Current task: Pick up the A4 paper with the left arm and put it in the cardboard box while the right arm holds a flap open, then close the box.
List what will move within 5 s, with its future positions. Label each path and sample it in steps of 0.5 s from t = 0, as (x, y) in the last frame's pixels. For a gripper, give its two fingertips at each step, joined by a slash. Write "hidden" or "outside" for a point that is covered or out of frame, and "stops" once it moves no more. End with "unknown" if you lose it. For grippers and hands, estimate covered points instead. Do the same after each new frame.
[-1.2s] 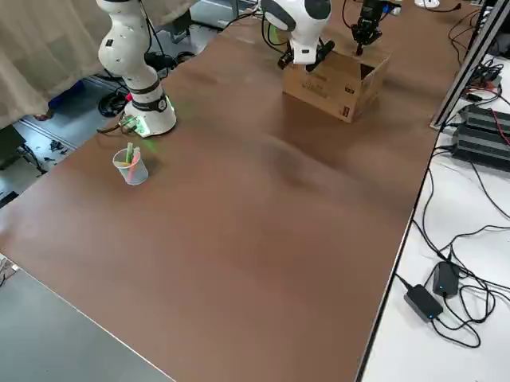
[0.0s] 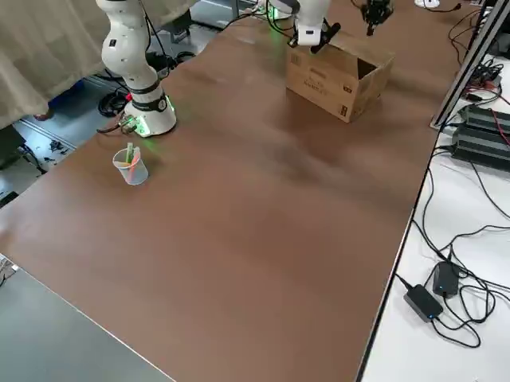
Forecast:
robot's left gripper: (371, 35)/(370, 35) (396, 6)/(388, 4) outside outside outside outside outside stops
robot's right gripper: (300, 43)/(300, 42) (304, 35)/(304, 35) (310, 36)/(310, 36) (313, 45)/(313, 45) (314, 45)/(314, 45) (314, 46)/(315, 46) (315, 46)/(315, 46) (314, 47)/(315, 46) (313, 48)/(319, 43) (313, 45)/(323, 37) (314, 37)/(333, 23)

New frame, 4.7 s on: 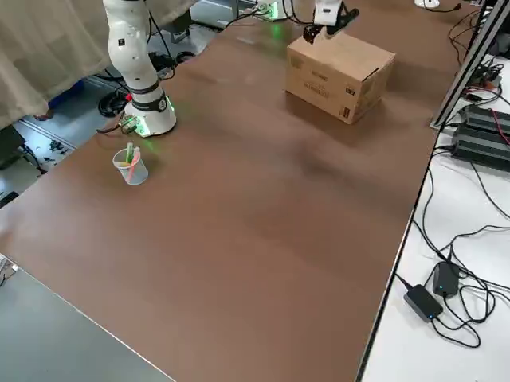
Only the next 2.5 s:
robot's right gripper: (312, 43)/(327, 30) (316, 34)/(337, 21) (310, 49)/(332, 35) (283, 86)/(307, 68) (290, 89)/(310, 72) (293, 88)/(312, 71)

